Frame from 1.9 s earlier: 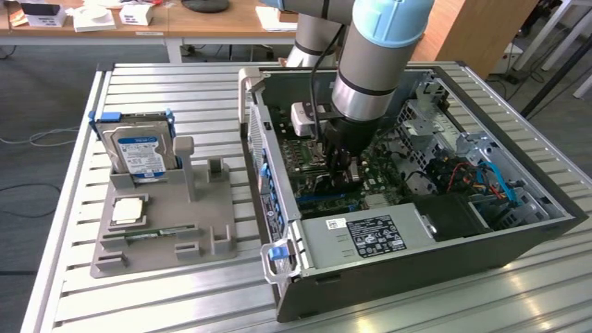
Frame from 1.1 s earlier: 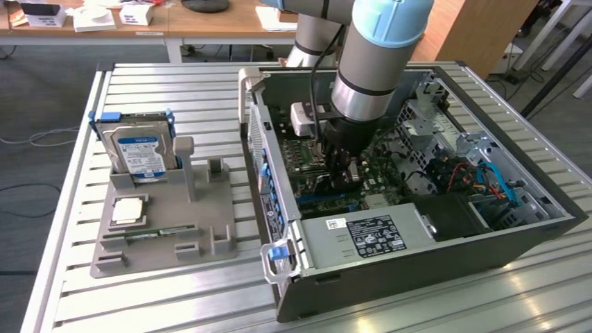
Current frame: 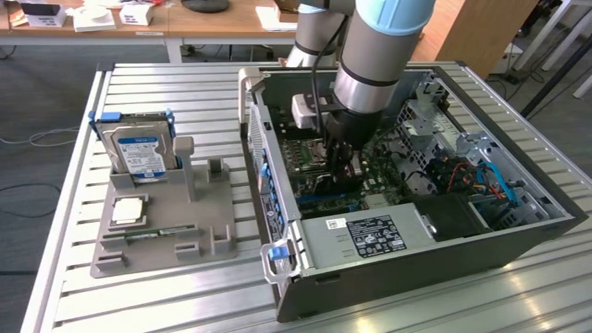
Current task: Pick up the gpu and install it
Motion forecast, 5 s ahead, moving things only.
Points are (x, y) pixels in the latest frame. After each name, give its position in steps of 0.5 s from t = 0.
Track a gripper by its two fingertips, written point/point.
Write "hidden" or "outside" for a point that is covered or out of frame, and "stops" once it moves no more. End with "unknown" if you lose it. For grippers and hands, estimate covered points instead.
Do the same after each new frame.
gripper: (328, 175)/(332, 186) (330, 170)/(334, 181) (332, 165)/(336, 176) (333, 160)/(338, 172) (334, 157)/(339, 168) (334, 157)/(339, 168) (334, 157)/(339, 168) (335, 157)/(339, 168) (337, 162)/(337, 163) stops

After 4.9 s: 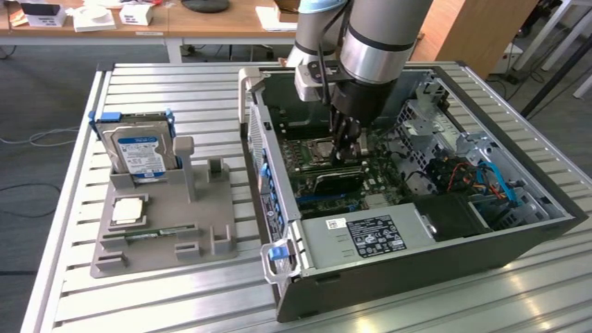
gripper: (336, 162)/(336, 163) (328, 164)/(329, 164) (320, 165)/(320, 166) (316, 166)/(316, 167) (316, 166)/(316, 167) (314, 167)/(314, 167) stops

